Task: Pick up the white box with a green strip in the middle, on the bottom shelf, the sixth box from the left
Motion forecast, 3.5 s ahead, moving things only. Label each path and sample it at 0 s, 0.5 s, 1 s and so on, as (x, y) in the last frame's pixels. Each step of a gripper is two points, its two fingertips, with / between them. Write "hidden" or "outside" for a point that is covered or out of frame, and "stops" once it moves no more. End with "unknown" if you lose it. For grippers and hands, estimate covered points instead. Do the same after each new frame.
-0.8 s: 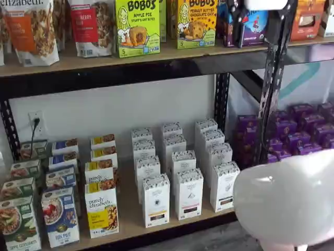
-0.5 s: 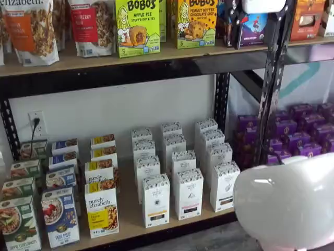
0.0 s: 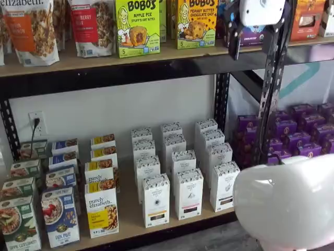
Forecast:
gripper: (234, 55)/(266, 51) (231, 91)/(260, 86) (228, 120)/(254, 114) (226, 147)/(249, 141) (220, 165)/(243, 159) (217, 172)/(238, 165) (216, 172)/(235, 166) (218, 173)/(236, 168)

